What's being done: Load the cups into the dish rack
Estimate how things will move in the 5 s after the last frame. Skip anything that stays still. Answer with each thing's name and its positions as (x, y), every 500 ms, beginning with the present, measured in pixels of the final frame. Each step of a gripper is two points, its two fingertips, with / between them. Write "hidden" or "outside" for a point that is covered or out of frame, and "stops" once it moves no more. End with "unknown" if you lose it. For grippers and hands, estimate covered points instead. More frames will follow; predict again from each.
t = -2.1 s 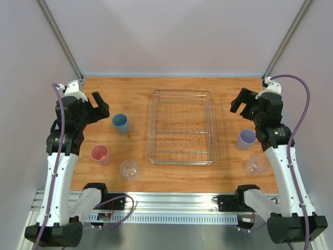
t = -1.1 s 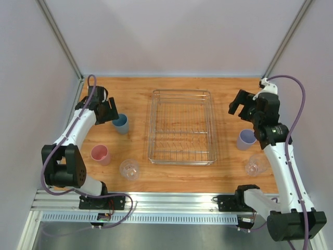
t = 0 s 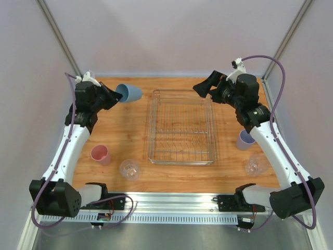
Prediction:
blue cup: (129, 93) (152, 83) (168, 80) (170, 81) (172, 82) (173, 88) (174, 97) (165, 103) stops
robot's left gripper: (122, 96)/(122, 96) (152, 83)/(152, 83) (161, 80)/(161, 80) (164, 80)/(164, 80) (162, 80)/(164, 81) (143, 82)/(158, 86) (113, 103)/(130, 100) (107, 111)/(125, 108) (102, 112)/(121, 109) (103, 112)/(122, 109) (93, 125)/(113, 120)
robot's right gripper: (195, 87)/(209, 91) (183, 70)/(188, 82) (176, 70)/(178, 84) (171, 69)/(172, 84) (172, 71)/(173, 83) (183, 70)/(188, 81) (168, 92)/(180, 89) (158, 103)/(169, 96) (158, 101)/(169, 95) (160, 101)/(175, 95) (184, 89)/(203, 89)

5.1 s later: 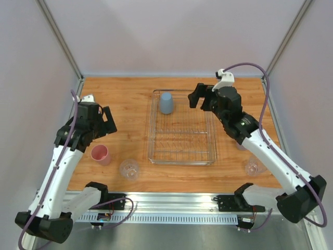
pink cup: (101, 155) (101, 155) (101, 155) (116, 130) (150, 88) (175, 80) (182, 80) (185, 79) (185, 79) (186, 79) (195, 79)
robot's left gripper: (95, 132)/(114, 126) (101, 146)/(117, 139) (105, 153)/(115, 147) (112, 126)/(112, 126) (156, 83)/(156, 83) (174, 79)/(174, 79) (181, 81)/(181, 81) (189, 83)/(189, 83) (189, 84)/(189, 84) (190, 85)/(190, 85) (173, 81)/(188, 92)
robot's right gripper: (190, 95)/(208, 96) (198, 116)/(216, 120) (200, 115)/(219, 119) (197, 112)/(213, 120) (201, 86)/(205, 100) (197, 73)/(198, 87) (191, 71)/(188, 85) (193, 69)/(190, 83) (192, 70)/(190, 81) (190, 69)/(188, 80) (201, 63)/(203, 74)

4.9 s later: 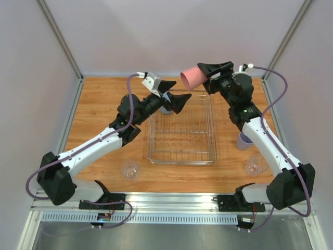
pink cup: (195, 77) (202, 93) (192, 106) (187, 105) (185, 102) (185, 104) stops
robot's left gripper: (176, 82)/(190, 93) (123, 87)/(141, 88) (117, 107)/(135, 108) (111, 110)/(130, 110) (112, 111)/(131, 112) (110, 111)/(129, 112) (109, 111)/(128, 112) (107, 111)/(127, 112) (108, 114)/(127, 115) (110, 130)/(128, 132) (110, 165)/(126, 163)
robot's right gripper: (199, 65)/(200, 75) (198, 85)/(209, 86) (180, 102)/(191, 98) (182, 95)/(193, 92) (180, 95)/(192, 93) (178, 98)/(193, 95) (177, 88)/(194, 88) (178, 93)/(194, 97) (177, 90)/(193, 94) (206, 75)/(225, 82) (208, 108)/(226, 114)

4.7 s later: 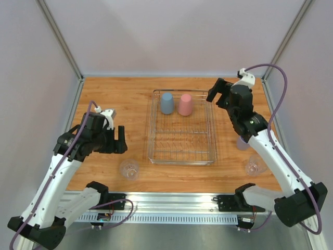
clear plastic cup: (130, 169) (130, 169) (128, 168) (132, 136) (158, 107) (172, 95) (176, 92) (176, 92) (185, 89) (181, 103) (173, 111)
robot's left gripper: (110, 148)/(127, 148) (112, 163)/(126, 160) (117, 170)/(124, 168) (125, 141)/(126, 140) (158, 103)/(158, 102) (171, 91)/(171, 91) (173, 90)/(174, 90) (174, 90)/(175, 90) (160, 89)/(174, 92) (125, 97)/(141, 97) (123, 109)/(140, 110)
robot's right gripper: (210, 91)/(229, 97) (209, 109)/(227, 115) (209, 110)/(227, 116) (196, 107)/(212, 113) (191, 90)/(197, 103) (187, 83)/(185, 99) (182, 77)/(179, 93) (178, 79)/(176, 92) (183, 77)/(186, 88) (174, 102)/(185, 98) (165, 110)/(175, 103)

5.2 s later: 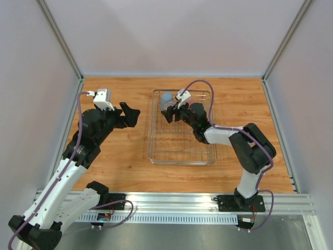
lavender cup: hidden (246, 140) (246, 140) (246, 140) (246, 140) (246, 140) (246, 140) (246, 139) (245, 136) (222, 98) (188, 79)
robot's left gripper: (122, 110)/(139, 110) (120, 112)/(137, 112) (117, 114)/(134, 114) (116, 115)/(133, 116) (117, 115)/(134, 116) (118, 108)/(136, 109) (129, 103)/(146, 107) (132, 105)/(148, 110) (132, 107)/(148, 111) (145, 93)/(157, 86) (178, 86)/(179, 67)
robot's right gripper: (163, 110)/(173, 103) (159, 112)/(169, 105) (157, 113)/(167, 106) (157, 114)/(168, 108) (157, 114)/(169, 107) (165, 91)/(183, 86) (253, 104)/(270, 118) (253, 134)/(265, 146) (255, 139)/(255, 139) (244, 98)/(244, 99) (202, 77)/(203, 77)

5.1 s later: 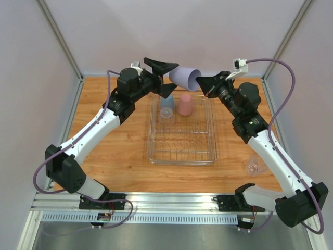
lavender cup: (185, 78) (179, 76) (177, 75) (175, 75) (177, 77) (195, 92) (201, 95) (202, 96) (202, 97) (202, 100) (200, 105)
robot's left gripper: (178, 83)/(177, 65) (174, 74)/(173, 60) (175, 74)/(174, 59) (171, 73)/(172, 59) (170, 69)/(181, 64) (192, 81)/(205, 85) (199, 82)/(211, 87) (199, 87)/(211, 92) (200, 86)/(211, 92) (200, 90)/(211, 96) (199, 89)/(213, 97)
robot's right gripper: (198, 77)/(198, 77) (191, 75)/(191, 75) (189, 74)/(189, 74) (184, 78)/(199, 77) (239, 94)/(256, 103) (245, 104)/(262, 116) (246, 107)/(262, 118) stops

